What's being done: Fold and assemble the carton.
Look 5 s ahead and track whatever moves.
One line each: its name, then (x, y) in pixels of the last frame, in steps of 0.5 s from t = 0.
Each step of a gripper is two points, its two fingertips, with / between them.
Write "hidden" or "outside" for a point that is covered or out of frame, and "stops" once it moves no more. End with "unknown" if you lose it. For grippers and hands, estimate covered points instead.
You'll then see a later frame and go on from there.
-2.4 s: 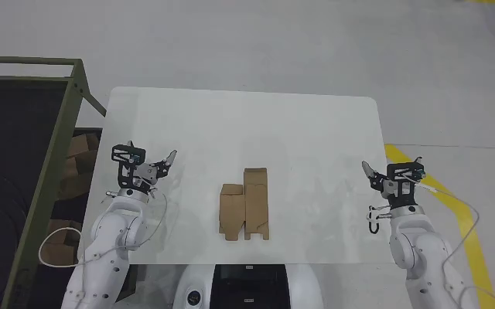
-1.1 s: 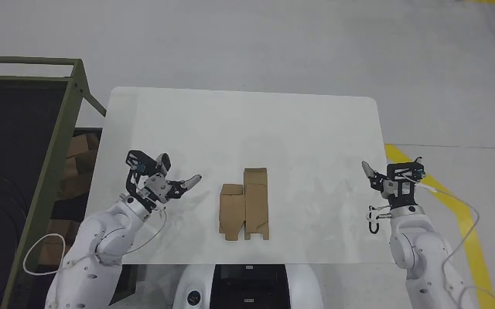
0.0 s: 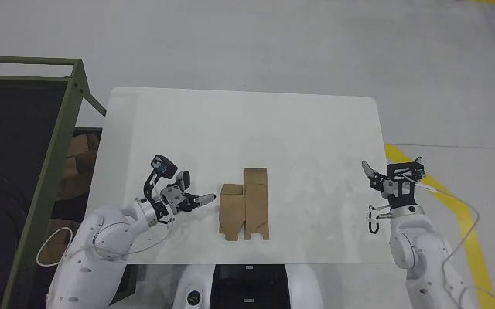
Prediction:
robot's left gripper: (189, 175)/(215, 198) (195, 185)/(220, 206) (207, 193)/(229, 207) (215, 197)/(232, 205) (217, 198)/(235, 204) (219, 200)/(236, 201) (224, 200)/(238, 201) (230, 200)/(236, 201) (234, 201)/(234, 201) (235, 200)/(235, 200) (229, 197)/(229, 197)

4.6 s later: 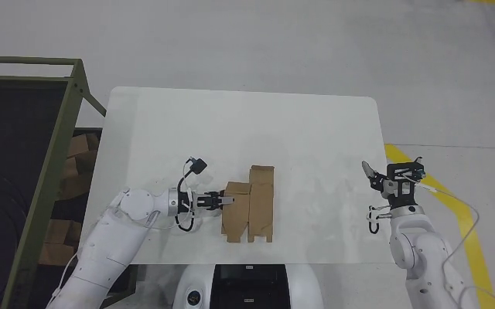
brown cardboard carton: (250, 205) (244, 200) (238, 196) (236, 194) (235, 193) (236, 193) (237, 191) (236, 191) (238, 191) (242, 192) (244, 193)
robot's left gripper: (234, 199)/(234, 199) (227, 195)/(227, 195) (219, 191)/(219, 191) (216, 191)/(216, 191) (214, 190)/(214, 190) (215, 190)/(215, 190) (216, 189)/(216, 189) (215, 191)/(215, 191) (217, 189)/(217, 190) (221, 191)/(221, 191) (222, 191)/(222, 192)
robot's right gripper: (359, 163)/(412, 158) (359, 163)/(412, 158) (363, 162)/(415, 157) (328, 171)/(369, 155) (301, 186)/(327, 160) (294, 190)/(313, 167) (290, 195)/(307, 170) (280, 207)/(277, 184) (279, 215)/(270, 191) (275, 212)/(268, 192) (266, 208)/(262, 195)

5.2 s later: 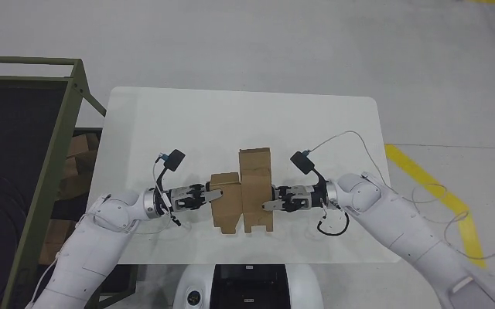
brown cardboard carton: (244, 193) (244, 193) (245, 192) (246, 196) (246, 205) (246, 206) (243, 208) (240, 210) (239, 208) stops
robot's left gripper: (223, 191)/(223, 192) (223, 191)/(223, 191) (223, 190)/(223, 192) (214, 176)/(208, 192) (213, 177)/(204, 193) (214, 171)/(206, 189) (223, 165)/(215, 191) (234, 168)/(229, 184) (236, 172)/(232, 185) stops
robot's right gripper: (263, 207)/(259, 196) (256, 204)/(255, 199) (256, 199)/(255, 199) (258, 202)/(258, 202) (260, 211)/(260, 211) (259, 212)/(259, 212) (256, 214)/(256, 214) (253, 217)/(253, 217) (252, 213)/(252, 213) (251, 215)/(251, 215) (250, 218)/(250, 217)

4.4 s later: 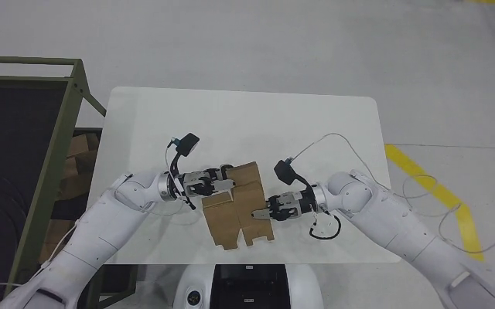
brown cardboard carton: (237, 208) (237, 208) (236, 209) (236, 209) (236, 201) (235, 190) (233, 179) (229, 168) (223, 157) (221, 150) (224, 149)
robot's left gripper: (237, 173)/(233, 185) (238, 174)/(234, 185) (239, 177)/(237, 184) (239, 181)/(239, 181) (237, 178)/(237, 178) (234, 177)/(234, 177) (232, 166)/(232, 166) (212, 141)/(212, 141) (207, 137)/(207, 137) (202, 127)/(202, 127) (204, 126)/(204, 126)
robot's right gripper: (251, 215)/(251, 214) (250, 217)/(250, 217) (249, 216)/(249, 216) (249, 216)/(249, 216) (255, 225)/(251, 200) (264, 220)/(262, 188) (267, 224)/(263, 189) (273, 222)/(266, 188) (271, 223)/(265, 189) (259, 222)/(252, 189) (246, 208)/(242, 188)

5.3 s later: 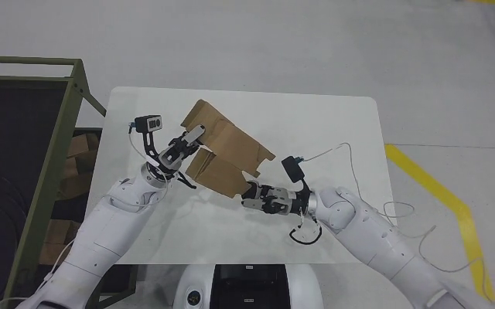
brown cardboard carton: (224, 150) (223, 151) (223, 152) (226, 151) (229, 150) (234, 150) (238, 151) (241, 151) (242, 152) (244, 152) (248, 169)
robot's left gripper: (204, 126)/(204, 126) (202, 127)/(202, 127) (202, 128)/(202, 128) (201, 128)/(200, 128) (200, 129)/(200, 129) (203, 134)/(203, 134) (205, 136)/(205, 136) (208, 136)/(207, 136) (210, 134)/(205, 136) (208, 133)/(195, 138) (195, 133)/(171, 145)
robot's right gripper: (242, 204)/(240, 190) (242, 196)/(241, 190) (244, 191)/(244, 191) (248, 190)/(248, 190) (259, 185)/(259, 185) (272, 181)/(272, 180) (278, 176)/(278, 176) (279, 176)/(279, 176) (278, 177)/(278, 177) (277, 180)/(277, 180) (283, 186)/(283, 186)

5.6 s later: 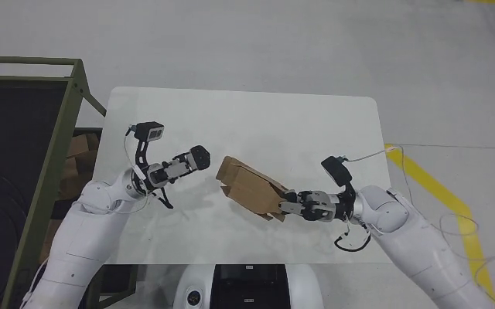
brown cardboard carton: (252, 189) (251, 191) (250, 192) (249, 194) (245, 198) (243, 201) (245, 200) stops
robot's left gripper: (208, 154)/(184, 168) (215, 172)/(202, 194) (214, 175)/(201, 201) (215, 173)/(202, 201) (217, 180)/(208, 211) (217, 184)/(204, 217) (221, 189)/(205, 222) (222, 195)/(206, 229) (225, 200)/(207, 235) (231, 197)/(211, 228) (241, 195)/(217, 220)
robot's right gripper: (278, 205)/(277, 205) (275, 211)/(275, 211) (278, 207)/(278, 207) (275, 207)/(275, 207) (271, 212)/(271, 212) (271, 212)/(271, 212) (272, 212)/(272, 212) (275, 208)/(274, 208) (274, 208)/(274, 207) (272, 209)/(272, 209) (271, 213)/(271, 212)

